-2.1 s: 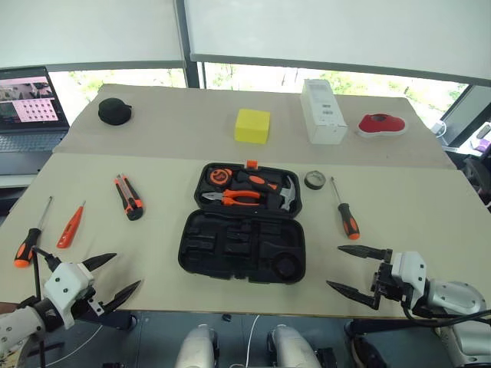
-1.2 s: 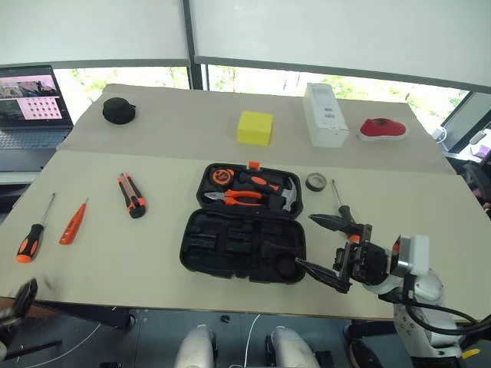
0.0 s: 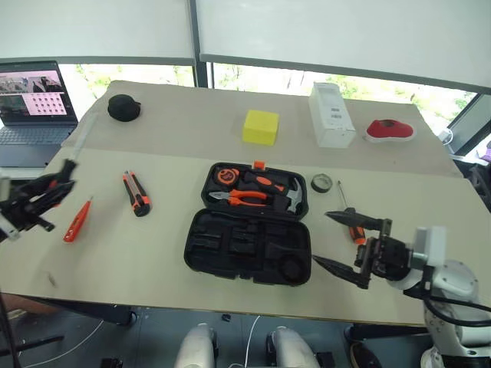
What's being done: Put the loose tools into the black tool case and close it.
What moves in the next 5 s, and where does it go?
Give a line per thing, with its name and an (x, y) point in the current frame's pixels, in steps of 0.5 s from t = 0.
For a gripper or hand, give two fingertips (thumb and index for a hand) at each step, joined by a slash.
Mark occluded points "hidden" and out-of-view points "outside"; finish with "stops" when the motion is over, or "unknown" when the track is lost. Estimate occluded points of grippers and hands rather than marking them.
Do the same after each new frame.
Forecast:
black and orange screwdriver: (68, 167) (222, 208) (239, 222) (243, 218) (242, 218) (244, 218) (240, 218) (240, 219) (241, 219) (236, 219) (236, 218)
black and orange screwdriver: (351, 215) (346, 212) (349, 212) (353, 214) (351, 213) (351, 213) (347, 211) (348, 211) (351, 211) (295, 197) (258, 204)
left gripper: (63, 174)/(75, 182) (213, 206)/(209, 218) (221, 219)/(217, 228) (232, 214)/(230, 222) (245, 212)/(244, 217) (251, 212)/(250, 217) (206, 207)/(210, 227) (181, 203)/(189, 235) (191, 202)/(199, 236) (184, 205)/(194, 239) (180, 209)/(190, 243)
right gripper: (324, 213)/(311, 256) (346, 227)/(331, 265) (331, 227)/(316, 267) (323, 237)/(307, 277) (329, 242)/(311, 279) (346, 241)/(325, 272) (402, 265)/(370, 280) (398, 255)/(370, 261) (355, 216)/(342, 222) (309, 200)/(305, 211) (276, 203)/(274, 216)
human hand on the left: outside outside (13, 154)/(20, 158) (40, 140)/(54, 143) outside outside outside outside outside outside outside

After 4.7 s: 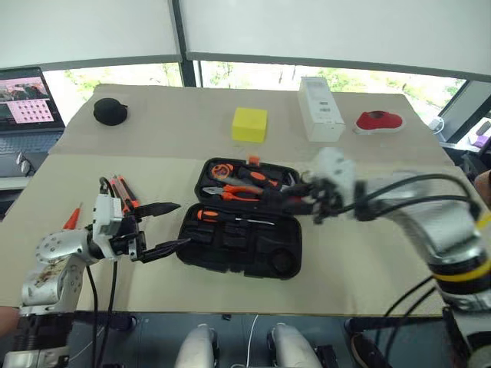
black and orange screwdriver: (257, 190) (258, 213) (258, 227) (255, 228) (254, 228) (256, 230) (256, 230) (254, 230) (256, 231) stops
orange voltage tester pen: (68, 227) (71, 225) (73, 223) (72, 224) (70, 225) (72, 225) (73, 224) (69, 225) (83, 222) (205, 213) (219, 226)
left gripper: (181, 205)/(192, 239) (180, 211)/(189, 245) (180, 211)/(190, 245) (181, 209)/(192, 241) (180, 218)/(191, 250) (105, 240)/(130, 257) (54, 235)/(87, 239) (58, 232)/(91, 228) (81, 225)/(87, 228) (193, 211)/(190, 222) (206, 220)/(203, 229)
right gripper: (278, 192)/(276, 206) (274, 211)/(273, 223) (273, 217)/(271, 231) (262, 219)/(261, 231) (254, 223)/(252, 229) (289, 214)/(283, 231) (298, 205)/(287, 239) (288, 195)/(275, 241) (291, 199)/(279, 244) (324, 208)/(311, 250) (321, 215)/(307, 257)

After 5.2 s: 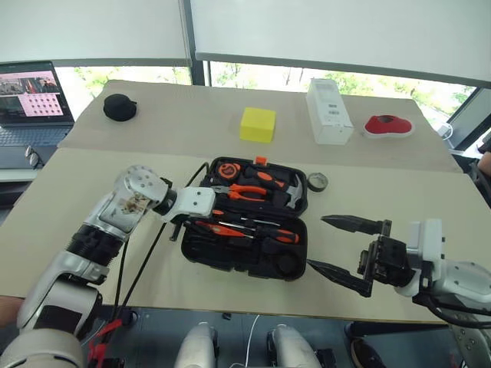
orange and black utility knife: (134, 194) hidden (137, 193) (137, 192) (134, 194) (130, 195) (140, 193) (133, 195) (138, 193) (175, 179) (233, 245)
left gripper: (212, 224)/(209, 232) (212, 222)/(209, 232) (228, 204)/(225, 228) (229, 225)/(228, 229) (170, 220)/(182, 234) (110, 216)/(137, 238) (68, 223)/(104, 225) (123, 201)/(151, 198) (134, 195)/(149, 193) (168, 177)/(180, 183) (223, 232)/(215, 250)
right gripper: (320, 219)/(305, 260) (315, 217)/(300, 258) (313, 221)/(298, 261) (313, 226)/(299, 265) (324, 228)/(310, 266) (335, 229)/(320, 266) (331, 224)/(318, 261) (317, 215)/(305, 254) (312, 211)/(300, 248) (325, 219)/(311, 257) (334, 242)/(321, 283)

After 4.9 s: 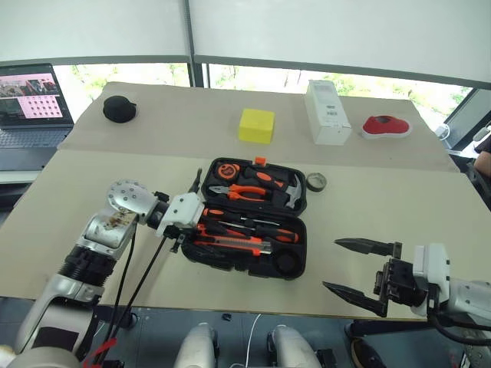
orange and black utility knife: (232, 244) (234, 248) (242, 250) (237, 253) (239, 253) (239, 254) (236, 253) stops
roll of black tape: (315, 182) (321, 183) (324, 184) (319, 182) (321, 184) (321, 184) (317, 183) (313, 181) (315, 181) (315, 183) (309, 190)
left gripper: (224, 231)/(215, 250) (221, 238)/(214, 252) (228, 239)/(220, 257) (236, 242)/(233, 247) (239, 242)/(237, 247) (244, 244)/(242, 249) (190, 202)/(200, 223) (179, 185)/(191, 210) (188, 188)/(198, 215) (196, 192)/(206, 222) (201, 192)/(210, 225)
right gripper: (334, 241)/(321, 282) (333, 245)/(318, 285) (327, 241)/(312, 281) (328, 240)/(314, 278) (333, 239)/(317, 276) (338, 232)/(318, 266) (401, 245)/(371, 265) (382, 182)/(359, 208) (343, 171)/(333, 198) (311, 176)/(311, 199) (304, 185)/(302, 200)

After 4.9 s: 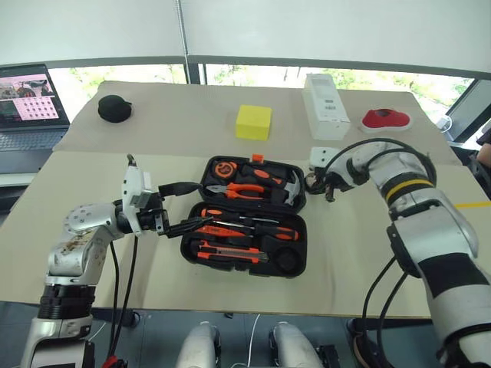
black and orange screwdriver: (238, 217) (240, 216) (239, 217) (238, 217) (240, 217) (238, 217) (240, 227) (242, 233) (243, 233) (244, 233) (243, 228)
black and orange screwdriver: (258, 229) (259, 229) (259, 229) (258, 229) (260, 229) (258, 229) (262, 238) (264, 244) (265, 244) (266, 243) (264, 239)
orange voltage tester pen: (221, 232) (223, 231) (222, 231) (220, 231) (222, 231) (221, 231) (225, 244) (227, 252) (228, 251) (229, 250) (227, 244)
orange and black utility knife: (232, 253) (234, 252) (233, 252) (232, 252) (234, 252) (233, 252) (238, 266) (240, 274) (241, 274) (242, 272) (239, 266)
roll of black tape: (314, 182) (289, 221) (286, 247) (288, 257) (288, 259) (288, 258) (296, 267) (301, 273) (302, 273) (303, 272) (299, 268)
black plastic tool case: (245, 219) (247, 219) (247, 219) (246, 219) (248, 219) (246, 219) (251, 228) (253, 233) (254, 233) (255, 231) (254, 221)
left gripper: (203, 186)/(214, 218) (194, 216)/(196, 252) (198, 232)/(194, 269) (198, 229)/(198, 266) (185, 204)/(187, 221) (201, 195)/(202, 199) (182, 198)/(190, 206) (185, 200)/(192, 208) (208, 201)/(208, 206) (209, 199)/(209, 205) (202, 191)/(203, 197)
right gripper: (308, 176)/(307, 191) (289, 220)/(284, 235) (288, 249)/(282, 264) (286, 261)/(285, 281) (304, 228)/(301, 241) (302, 217)/(302, 220) (316, 214)/(309, 225) (311, 209)/(304, 222) (295, 206)/(293, 212) (299, 202)/(297, 208) (307, 200)/(306, 206)

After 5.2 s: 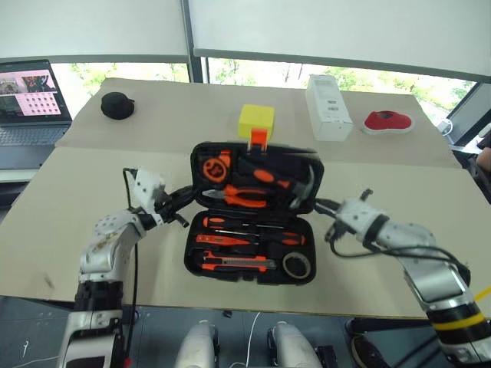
black plastic tool case: (253, 214) (249, 233) (246, 250) (245, 247) (246, 223) (248, 219) (250, 219) (250, 220) (249, 220) (245, 220) (242, 221)
left gripper: (197, 186)/(199, 192) (199, 193)/(200, 197) (203, 197)/(204, 200) (203, 212)/(204, 216) (194, 226)/(194, 230) (213, 220)/(213, 224) (247, 204)/(247, 207) (253, 202)/(253, 205) (252, 205)/(252, 208) (249, 207)/(249, 210) (246, 208)/(246, 212)
right gripper: (313, 200)/(311, 206) (312, 242)/(310, 247) (310, 287)/(309, 290) (297, 284)/(296, 287) (286, 235)/(285, 239) (284, 231)/(283, 235) (281, 240)/(279, 244) (278, 238)/(277, 241) (275, 232)/(274, 235) stops

